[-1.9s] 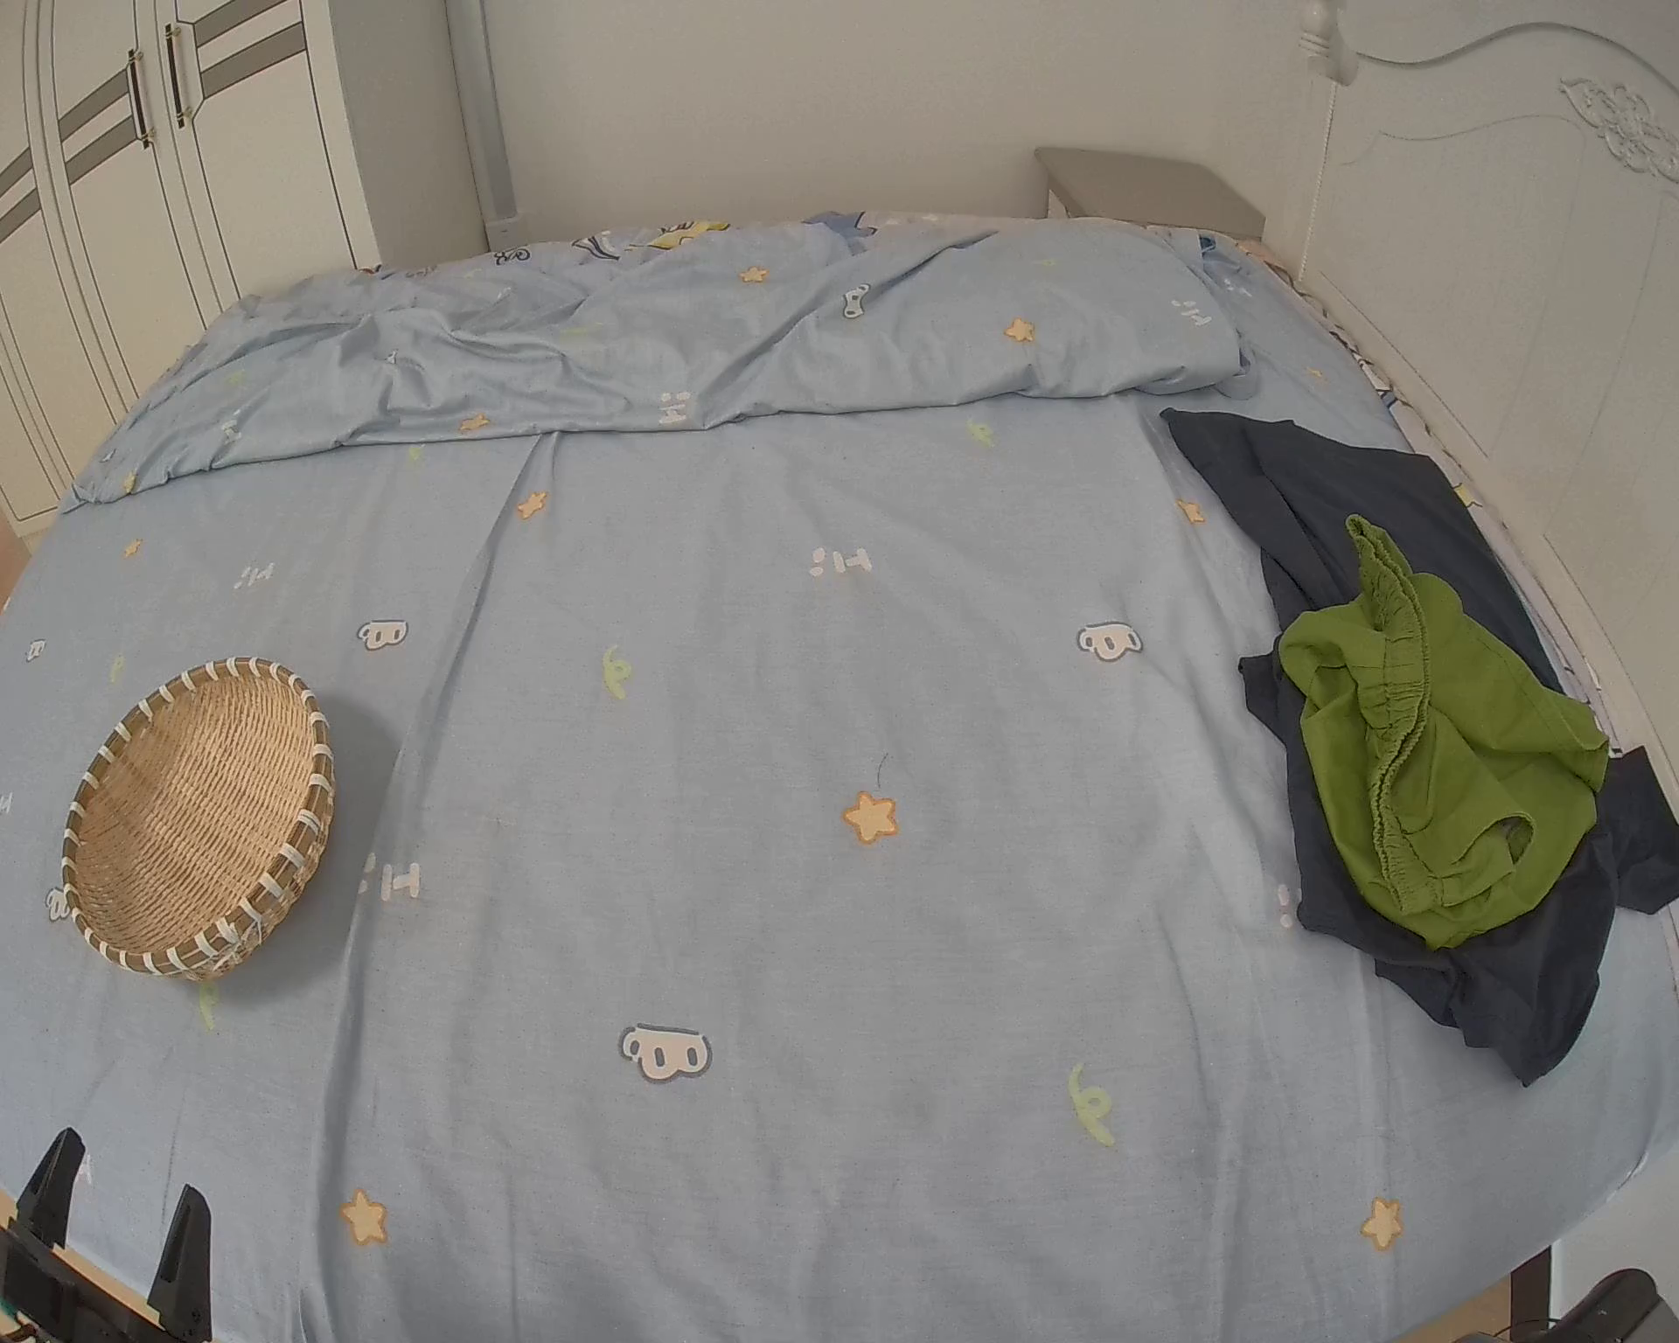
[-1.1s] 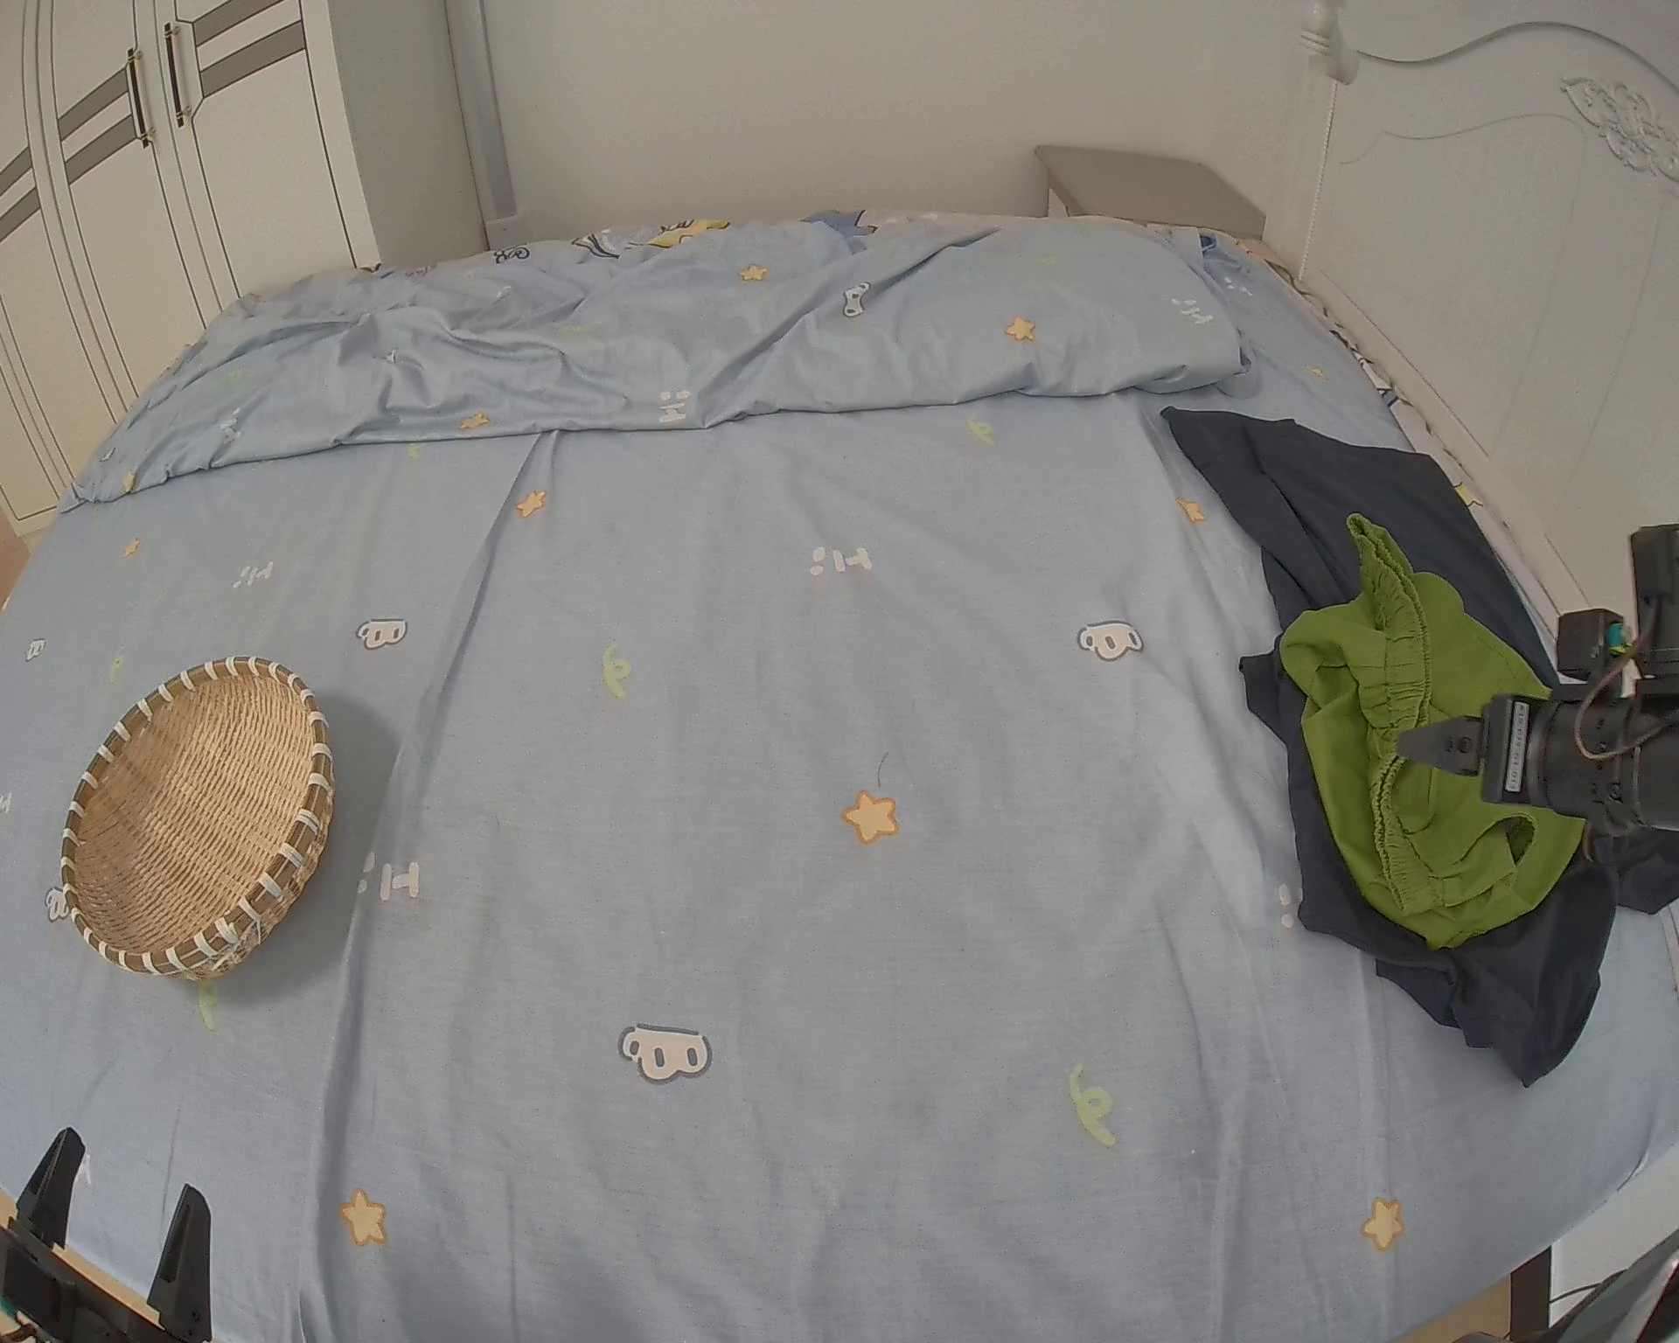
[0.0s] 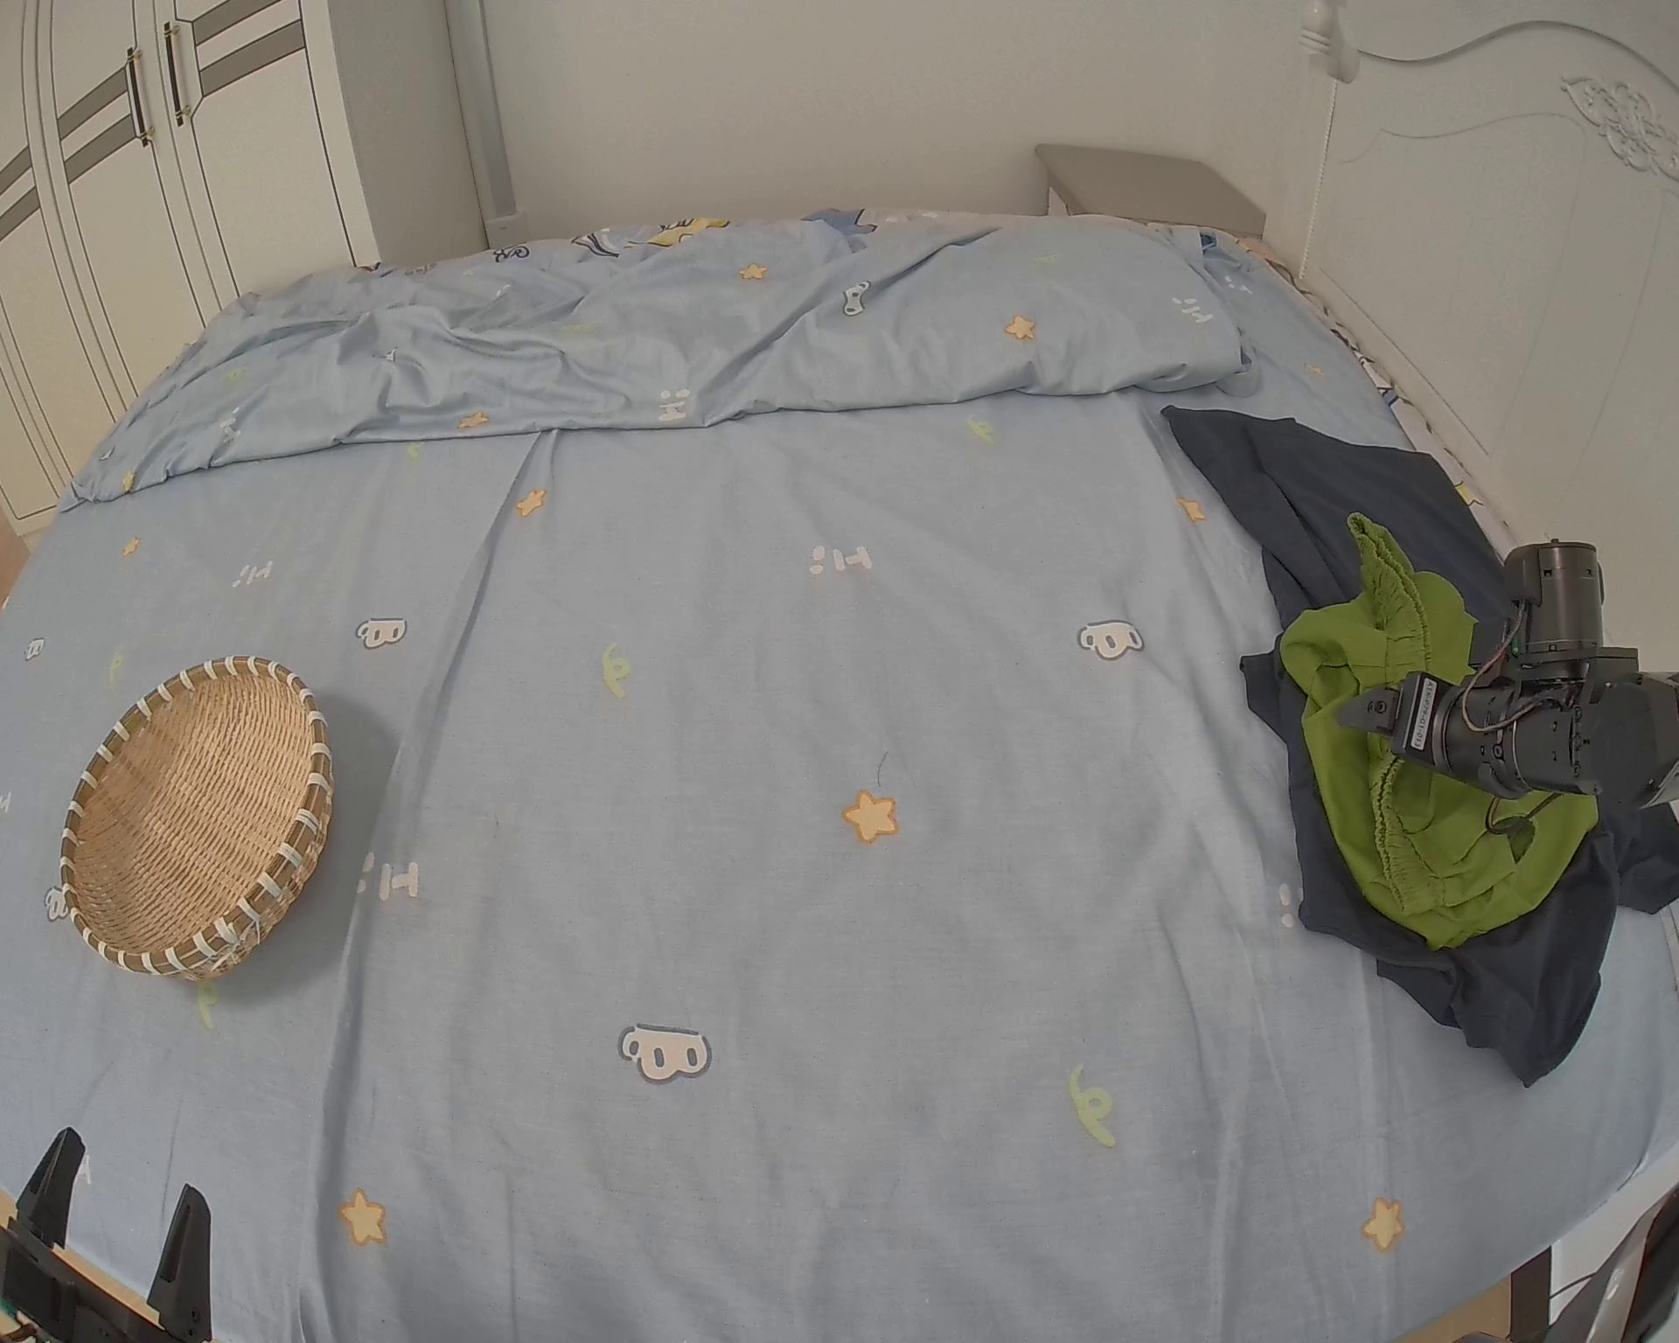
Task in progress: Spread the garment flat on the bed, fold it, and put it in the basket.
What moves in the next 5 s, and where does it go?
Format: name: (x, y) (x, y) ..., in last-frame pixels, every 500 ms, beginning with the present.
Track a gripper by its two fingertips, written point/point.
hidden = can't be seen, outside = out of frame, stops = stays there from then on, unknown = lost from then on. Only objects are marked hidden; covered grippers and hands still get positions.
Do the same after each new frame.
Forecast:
green drawstring shorts: (1438, 748) (1436, 749) (1437, 742) (1393, 747) (1198, 825) (1002, 902) (940, 931) (929, 942) stops
robot's left gripper: (70, 1124)/(186, 1184) (70, 1124)/(186, 1184) (70, 1124)/(186, 1184) (70, 1124)/(186, 1184) (70, 1124)/(186, 1184) (70, 1124)/(186, 1184) (70, 1124)/(186, 1184) (70, 1121)/(189, 1189) (63, 1027)/(145, 1130) (378, 1063)/(448, 1121) (515, 1135)/(575, 1140)
robot's right gripper: (1333, 720)/(1427, 753) (1367, 745)/(1376, 748) (1383, 757)/(1393, 760) (1325, 709)/(1338, 711) (1088, 638)/(1108, 639) (669, 685)/(696, 682) (528, 836)/(689, 796) (547, 870)/(754, 819) (791, 756)/(985, 753) (1202, 719)/(1301, 764) (1363, 768)/(1419, 813)

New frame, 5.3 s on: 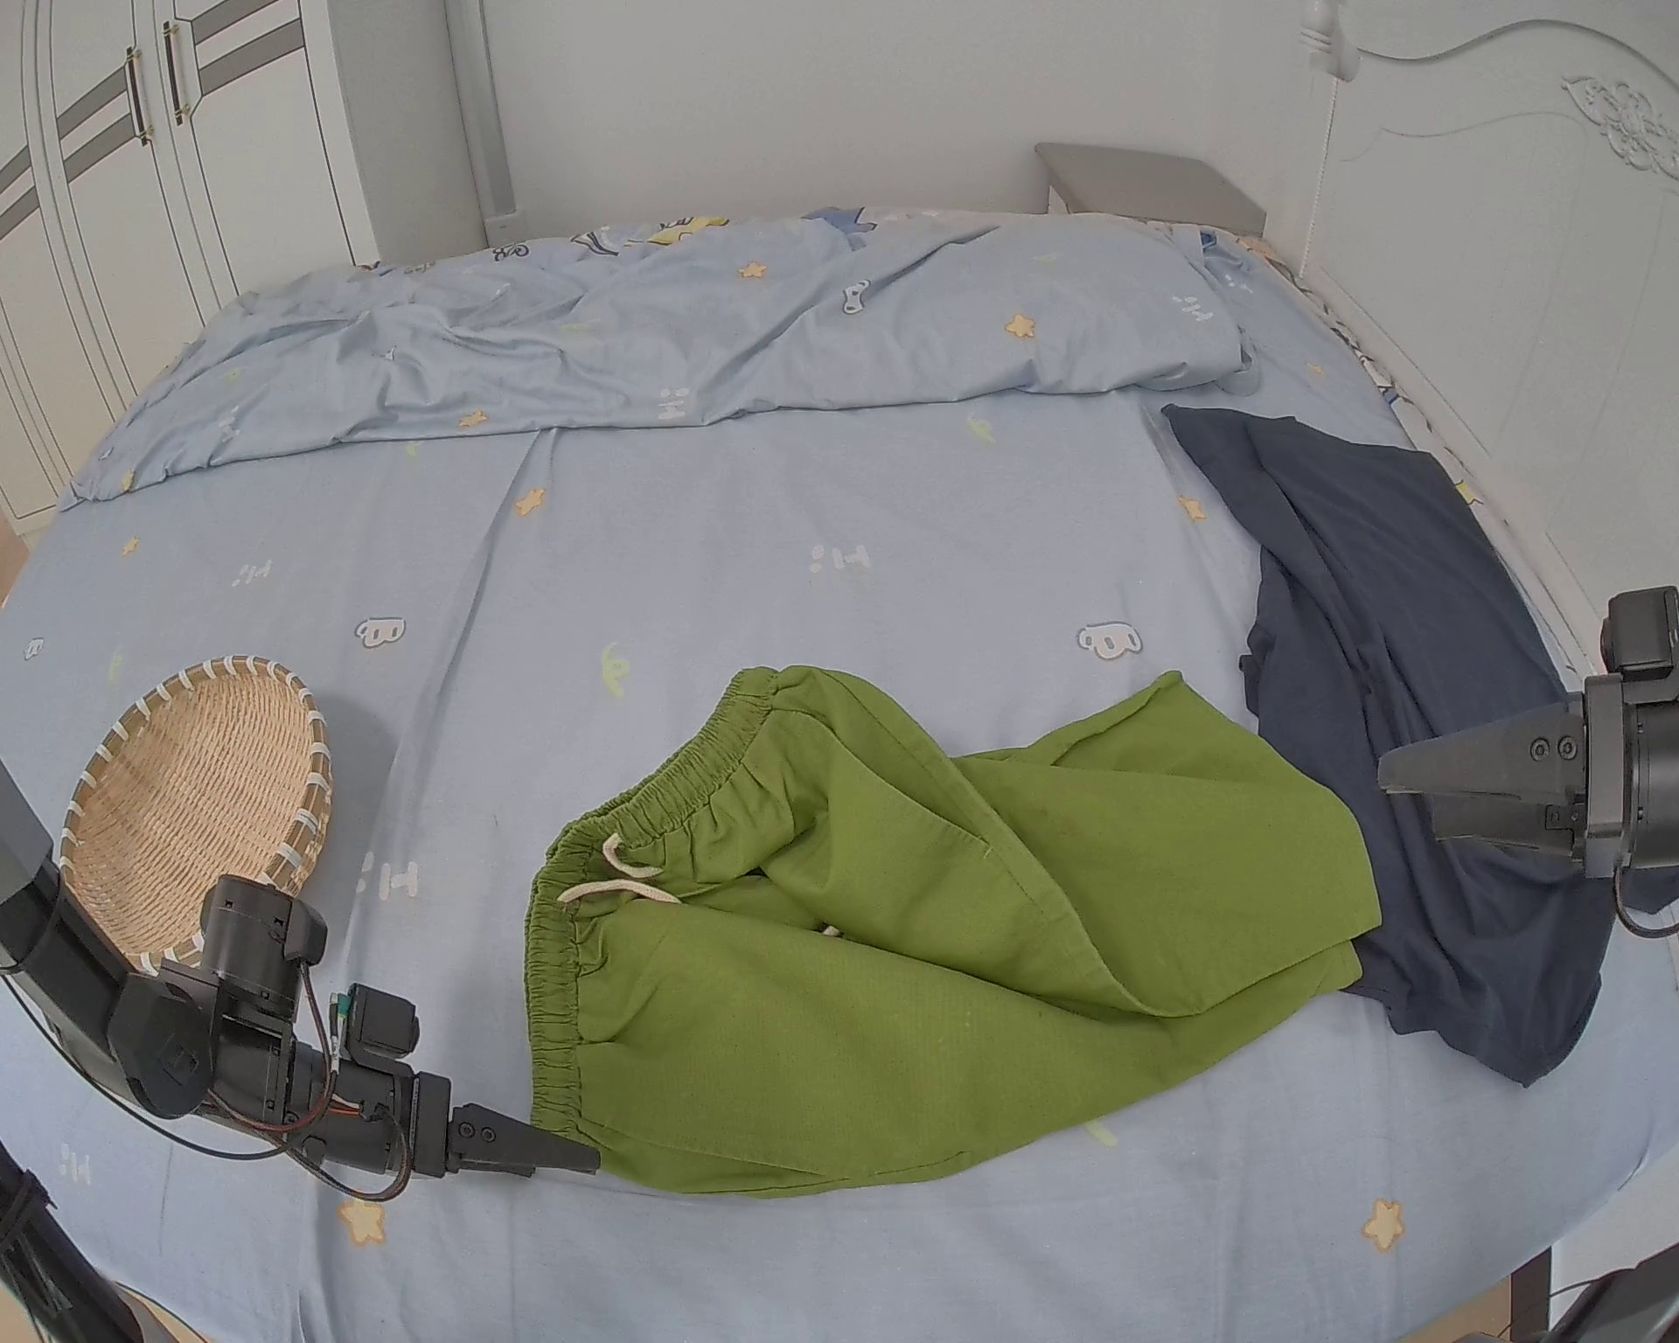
green drawstring shorts: (929, 942) (929, 942) (929, 942) (914, 942) (898, 942) (889, 942) (889, 942) (889, 942) (890, 943) (892, 965) (881, 1039)
robot's left gripper: (525, 1153)/(585, 1149) (556, 1137)/(616, 1122) (558, 1091)/(592, 1076) (530, 1081)/(534, 1076) (439, 1042)/(442, 1037) (430, 1034)/(432, 1028) (433, 1034)/(435, 1028) (434, 1034)/(436, 1029) (434, 1034)/(436, 1028) (434, 1060)/(436, 1053) (383, 1156)/(388, 1152)
robot's right gripper: (1379, 776)/(1430, 819) (1382, 776)/(1433, 819) (1379, 782)/(1431, 823) (1367, 798)/(1423, 840) (1292, 956)/(1368, 973) (1280, 1058)/(1334, 1063) (1238, 1084)/(1291, 1091) (1186, 1087)/(1235, 1095) (1216, 1080)/(1226, 1084) (1247, 1109)/(1251, 1111) (1260, 1191)/(1264, 1191)

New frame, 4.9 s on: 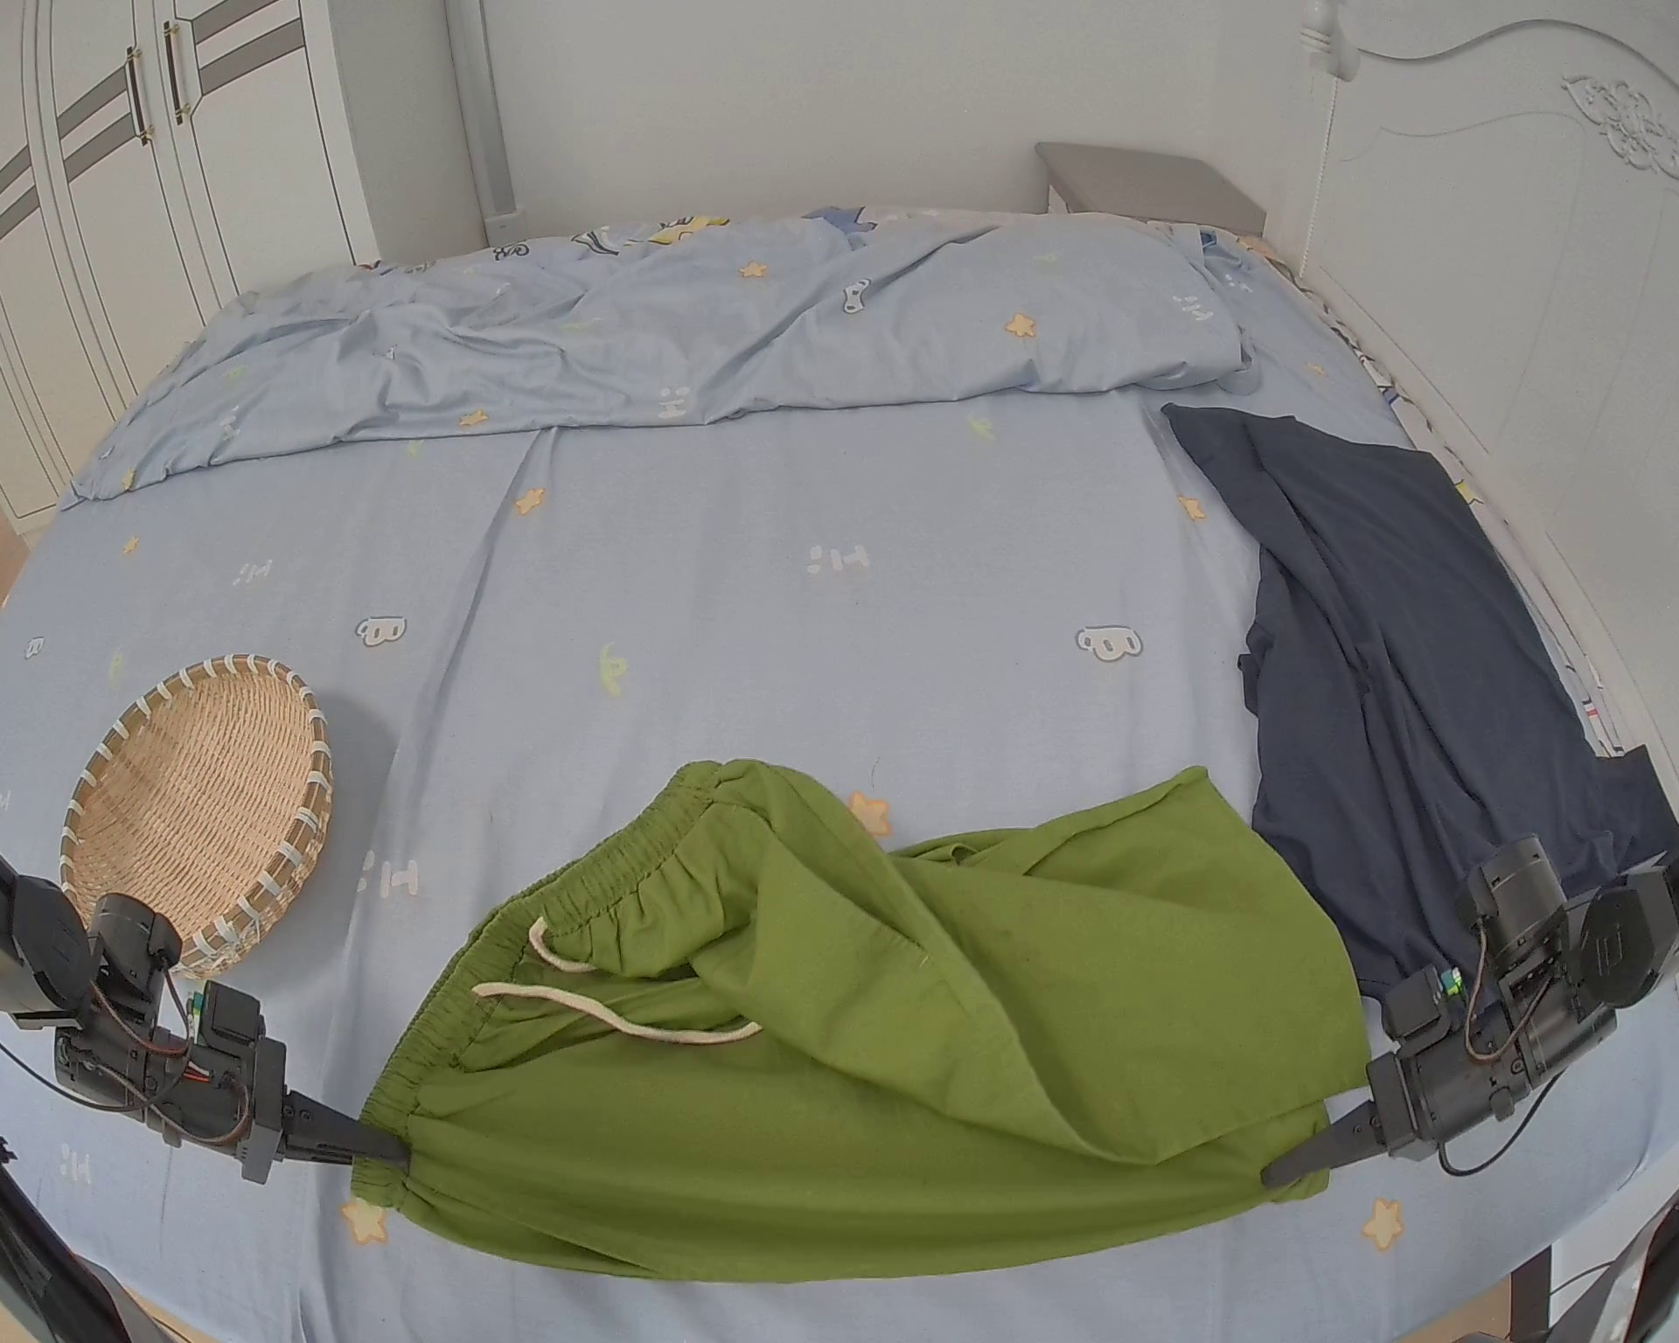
green drawstring shorts: (881, 1033) (875, 1077) (871, 1088) (868, 1091) (868, 1091) (868, 1091) (868, 1091) (868, 1091) (850, 1075) (836, 1057) (823, 1039)
robot's left gripper: (390, 1145)/(394, 1140) (380, 1186)/(386, 1182) (380, 1207)/(393, 1199) (354, 1208)/(406, 1176) (293, 1028)/(357, 1023) (481, 847)/(556, 861) (628, 815)/(697, 820) (677, 855)/(687, 856) (626, 814)/(632, 814) (530, 743)/(536, 742) (516, 717)/(522, 715)
robot's right gripper: (1264, 1173)/(1269, 1174) (1245, 1246)/(1250, 1245) (1244, 1252)/(1256, 1248) (1223, 1261)/(1282, 1244) (1321, 1153)/(1372, 1133) (1383, 950)/(1423, 924) (1355, 964)/(1396, 920) (1354, 966)/(1395, 923) (1355, 957)/(1397, 918) (1340, 966)/(1400, 939) (1292, 1030)/(1359, 992)

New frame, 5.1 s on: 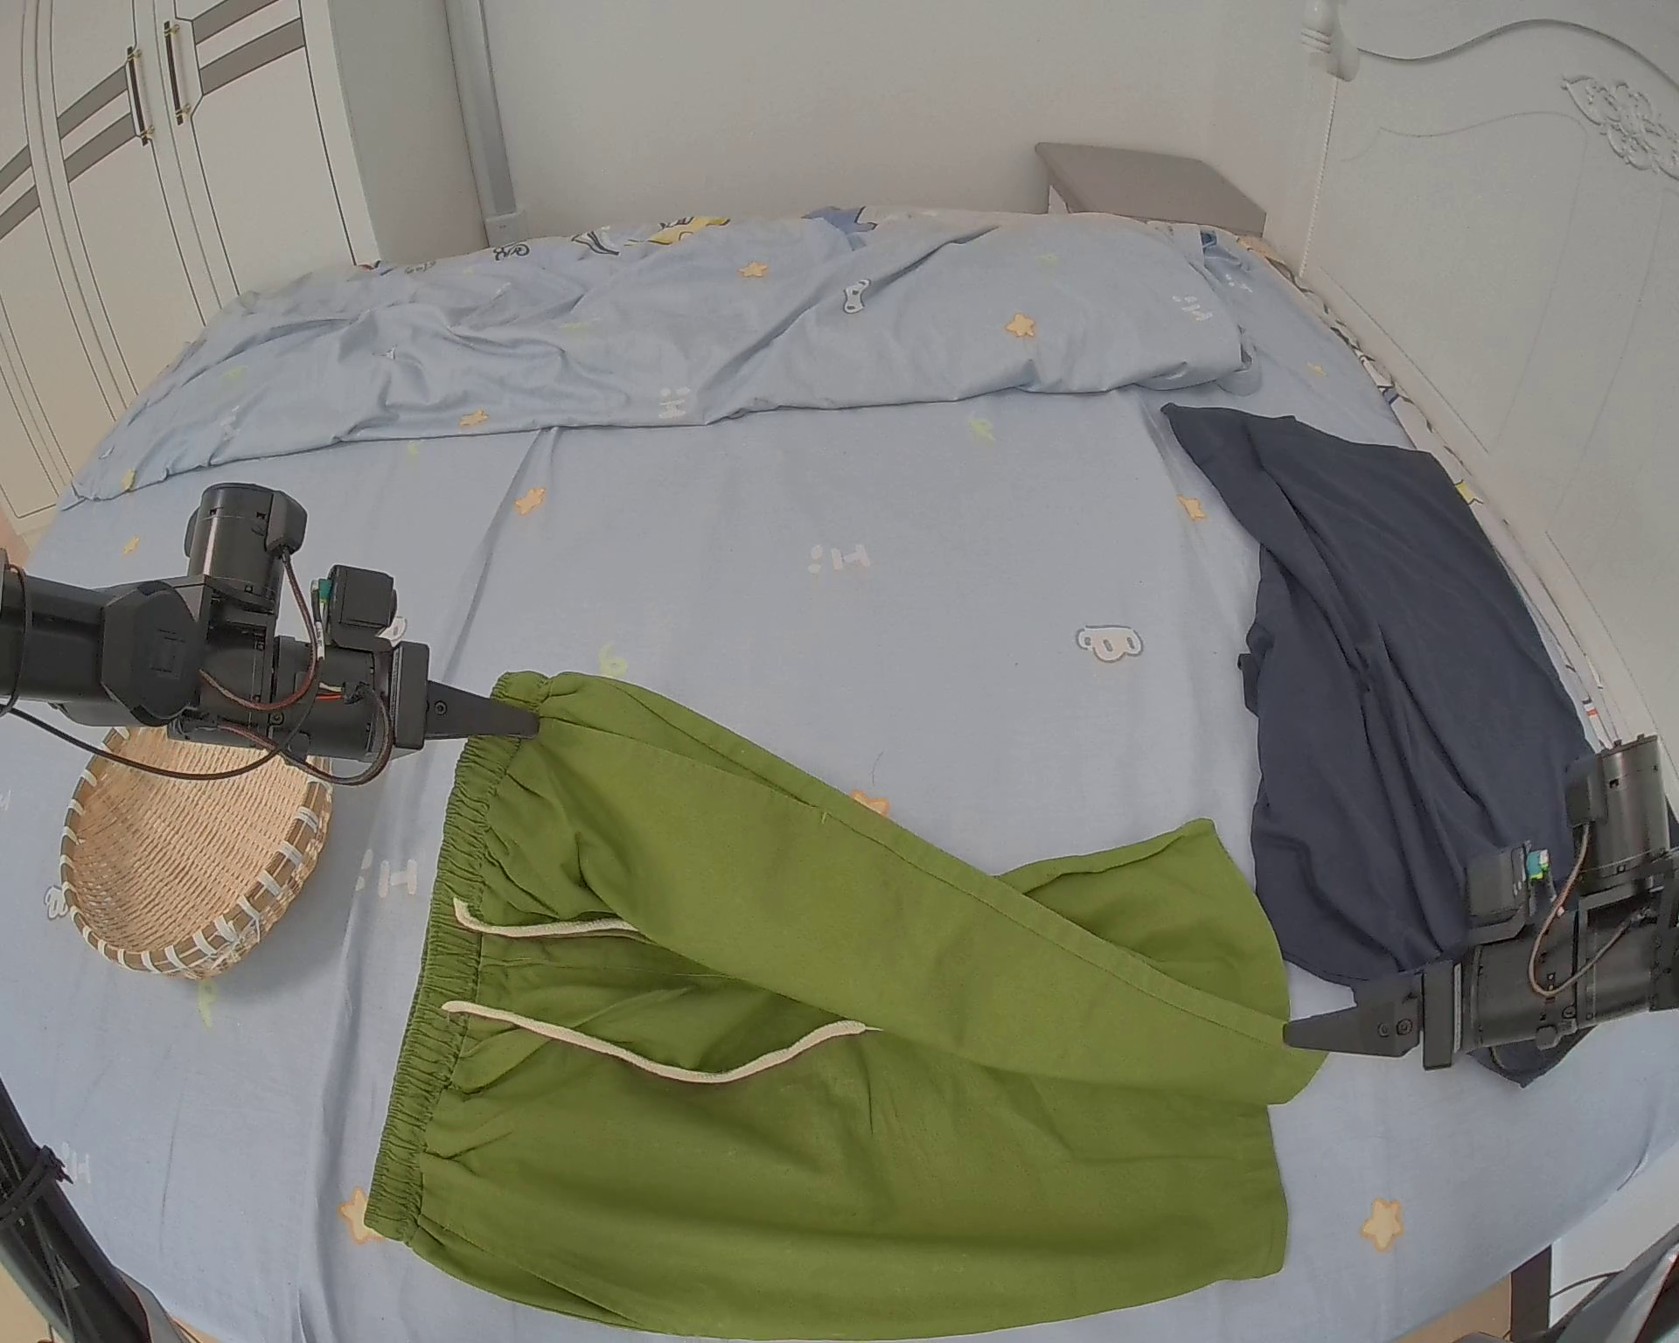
green drawstring shorts: (821, 1036) (821, 1036) (821, 1036) (821, 1033) (827, 998) (828, 954) (829, 934) (832, 926) (834, 924) (835, 934) (837, 942)
robot's left gripper: (517, 714)/(523, 712) (518, 718)/(524, 716) (520, 722)/(526, 720) (514, 735)/(520, 733) (459, 715)/(465, 713) (424, 688)/(430, 686) (416, 648)/(421, 645) (430, 660)/(436, 658) (431, 645)/(436, 643) (415, 651)/(466, 635) (417, 638)/(479, 612)
robot's right gripper: (1281, 1035)/(1348, 996) (1231, 1091)/(1300, 1044) (1246, 1074)/(1265, 1062) (1257, 1011)/(1263, 1008) (1289, 795)/(1295, 794) (1238, 624)/(1245, 624) (1185, 573)/(1193, 573) (1158, 534)/(1165, 535) (1125, 543)/(1133, 544) (1083, 575)/(1157, 578) (1098, 551)/(1189, 564)

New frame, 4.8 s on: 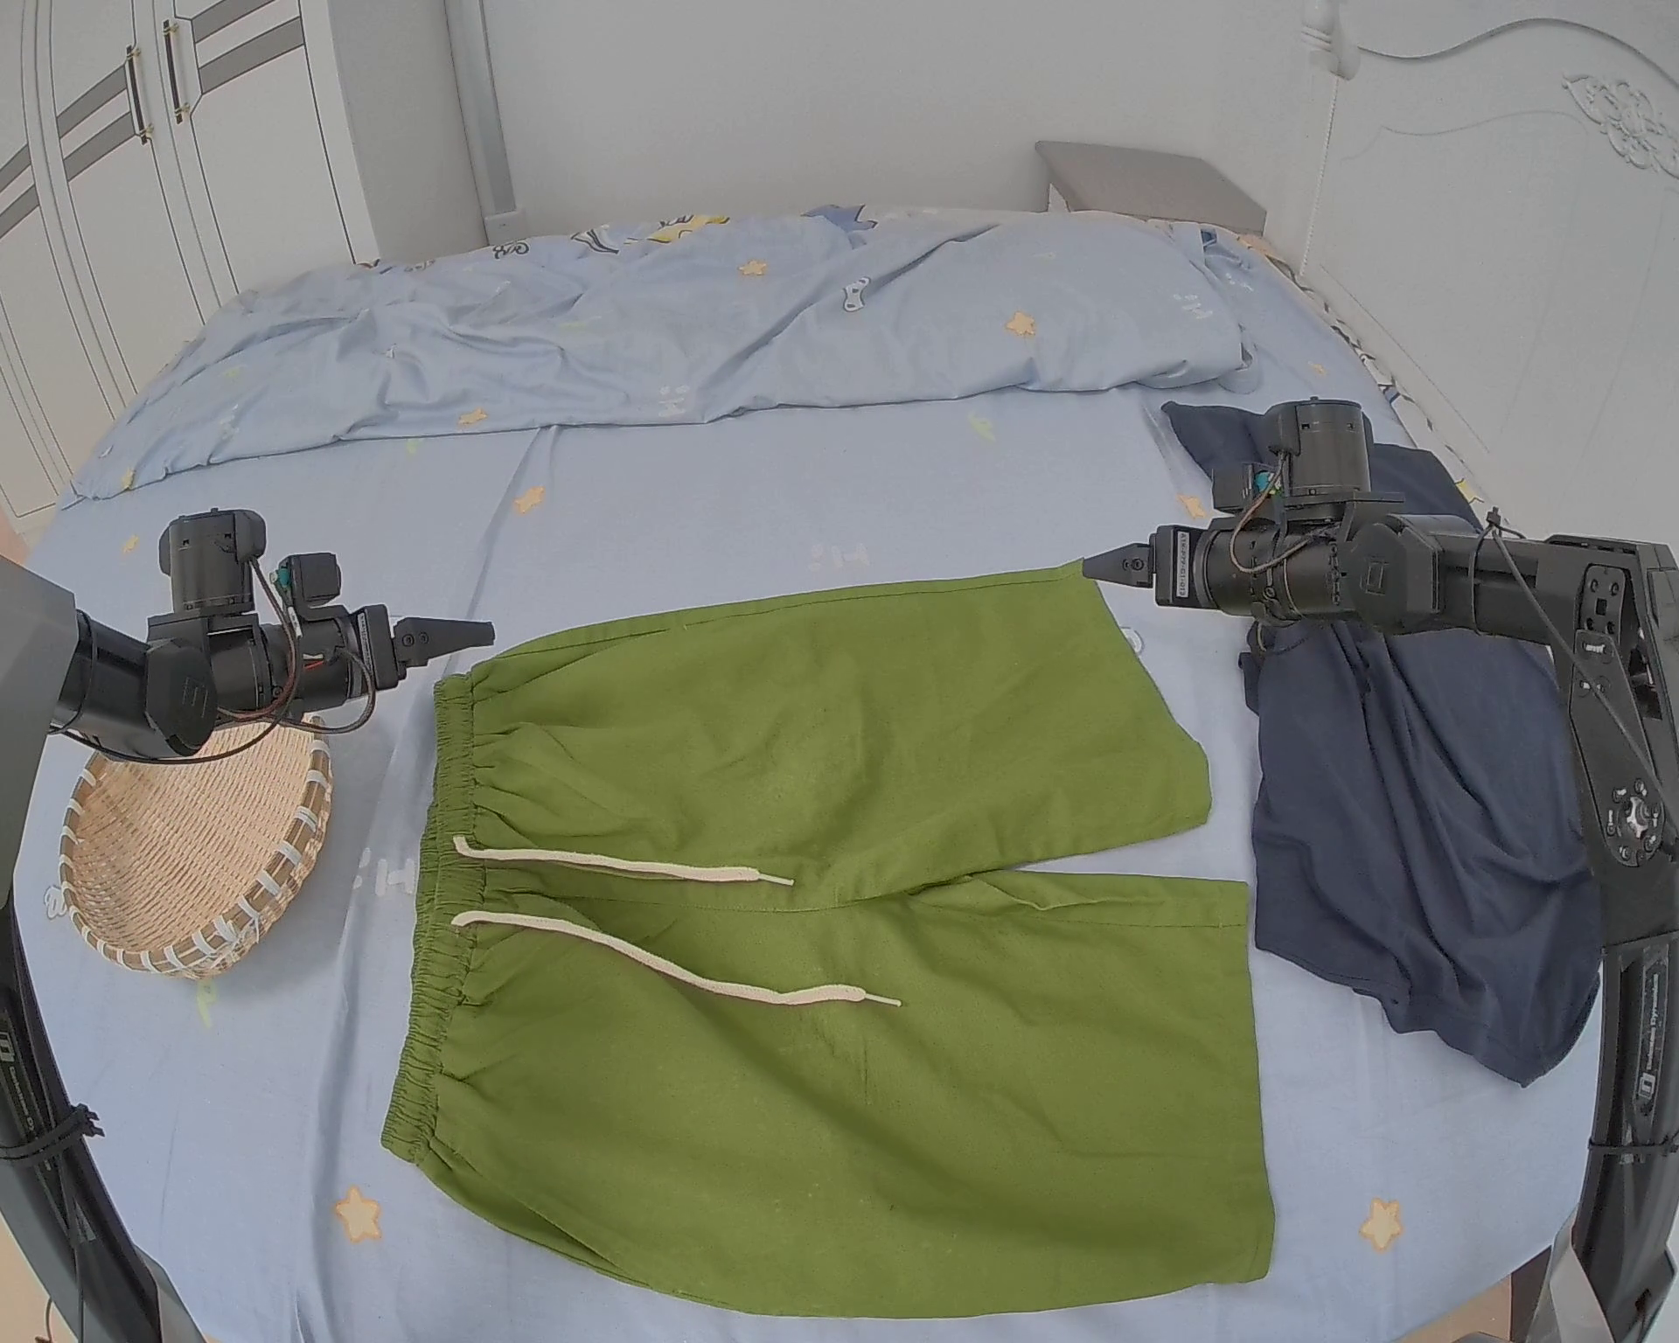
robot's left gripper: (418, 647)/(479, 628) (402, 678)/(464, 640) (376, 928)/(427, 889) (396, 1168)/(446, 1176) (405, 1171)/(451, 1168) (417, 1138)/(445, 1134) (423, 1151)/(428, 1150) (407, 1177)/(412, 1175) stops
robot's right gripper: (1081, 573)/(1171, 579) (1141, 578)/(1234, 601) (1208, 790)/(1301, 811) (1242, 992)/(1332, 1004) (1245, 997)/(1334, 1008) (1246, 993)/(1334, 1004) (1246, 1058)/(1335, 1062) (1218, 1230)/(1295, 1215) (1189, 1268)/(1256, 1254) (1150, 1276)/(1225, 1254) (1189, 1279)/(1196, 1278)

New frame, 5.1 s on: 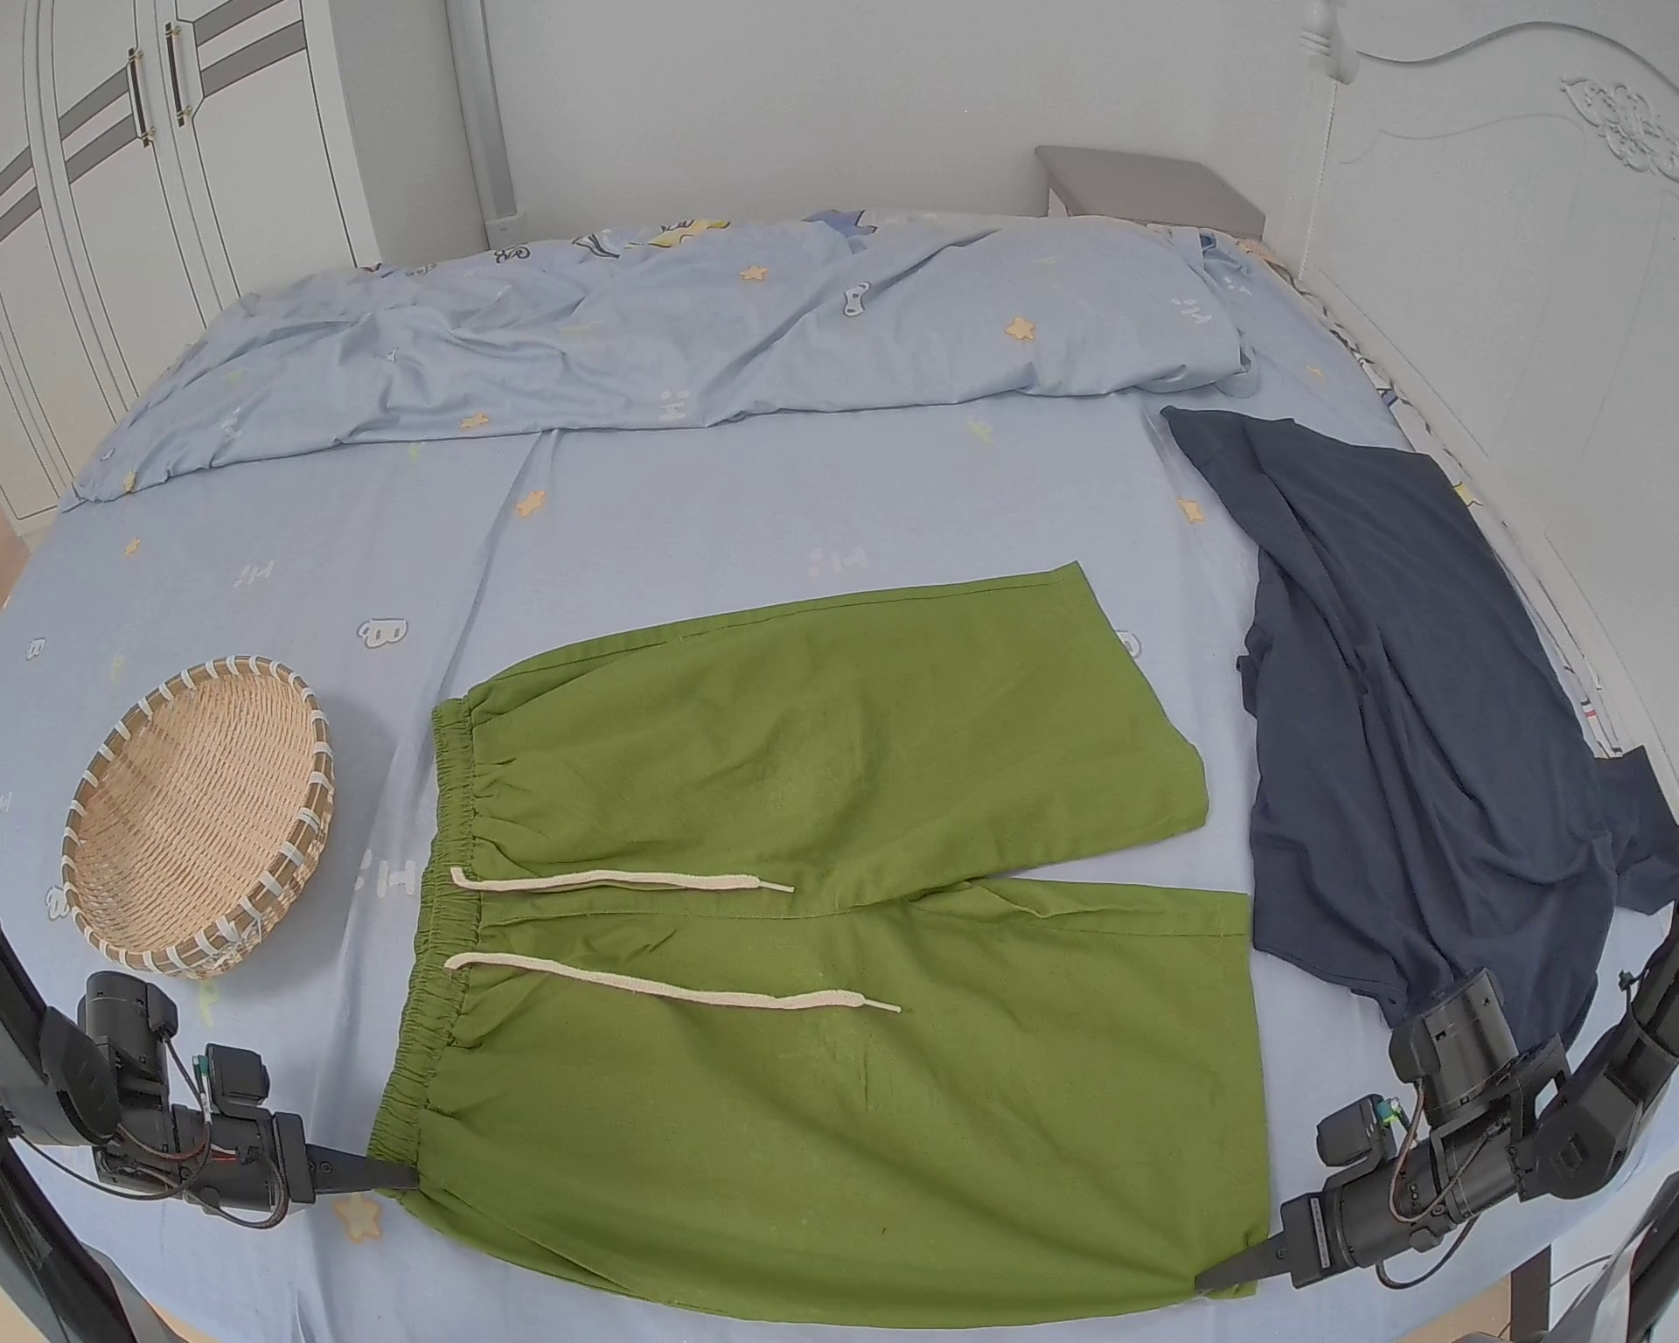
green drawstring shorts: (834, 957) (834, 965) (830, 891) (834, 808) (832, 758) (822, 739) (819, 734) (811, 751) (805, 762) (805, 761) (803, 737)
robot's left gripper: (400, 1168)/(404, 1167) (381, 1176)/(385, 1173) (354, 1054)/(358, 1047) (351, 833)/(355, 822) (390, 711)/(394, 699) (388, 703)/(392, 692) (385, 699)/(390, 689) (384, 712)/(395, 685) (408, 748)/(451, 646) (485, 691)/(528, 586) (495, 633)/(533, 530)
robot's right gripper: (1194, 1285)/(1201, 1284) (1217, 1292)/(1224, 1290) (1234, 1094)/(1241, 1094) (1245, 744)/(1252, 748) (1184, 575)/(1192, 580) (1142, 547)/(1150, 551) (1139, 521)/(1146, 525) (1107, 531)/(1140, 545) (1074, 568)/(1156, 601) (1101, 594)/(1182, 625) (1108, 604)/(1188, 634)

